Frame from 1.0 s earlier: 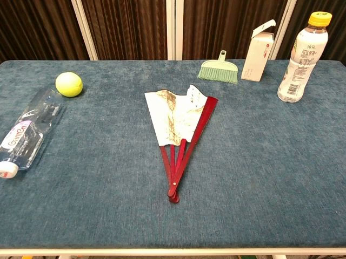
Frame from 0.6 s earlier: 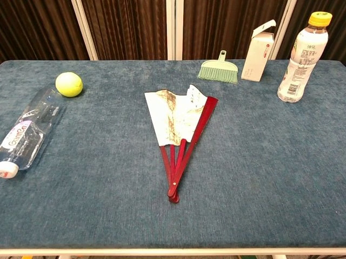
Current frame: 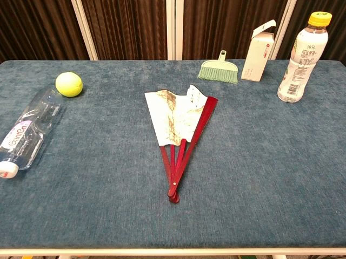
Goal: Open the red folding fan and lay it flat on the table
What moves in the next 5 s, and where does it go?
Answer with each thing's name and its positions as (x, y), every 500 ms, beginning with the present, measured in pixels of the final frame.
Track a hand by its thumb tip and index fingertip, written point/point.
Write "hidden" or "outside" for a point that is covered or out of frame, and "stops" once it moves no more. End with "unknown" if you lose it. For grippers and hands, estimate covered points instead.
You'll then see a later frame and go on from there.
red folding fan: (179, 128) (179, 128) (179, 128) (177, 128) (166, 119) (153, 69) (143, 17) (134, 20) (123, 25) (127, 32) (143, 32)
left robot hand: outside outside outside outside outside outside outside (97, 44)/(80, 20) (110, 48)/(90, 28) (108, 54)/(91, 38) (87, 56)/(72, 42)
right robot hand: outside (257, 135)/(230, 104) (211, 133)/(196, 117) (199, 139)/(188, 127) (187, 116)/(180, 108) (182, 60)/(181, 54) (169, 6)/(176, 0) (145, 3)/(154, 0) (131, 7)/(141, 0) (133, 6)/(143, 0) (170, 4)/(178, 0)

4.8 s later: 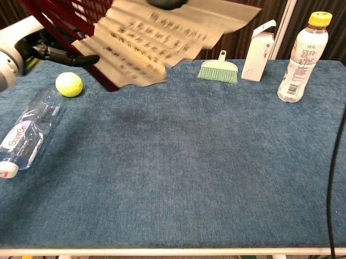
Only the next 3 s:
red folding fan: (131, 33) (161, 31) (182, 36) (182, 59) (179, 93) (180, 122) (182, 131)
left robot hand: (98, 58)/(83, 42) (70, 53)/(55, 42) (64, 52)/(50, 42) (71, 65)/(66, 52) (83, 87)/(92, 39) (85, 101)/(102, 38) (56, 87)/(67, 21)
right robot hand: (148, 2)/(158, 0) (204, 8)/(208, 0) (232, 24)/(229, 11) (248, 58)/(242, 47) (272, 98)/(235, 58) (305, 103)/(252, 42) outside

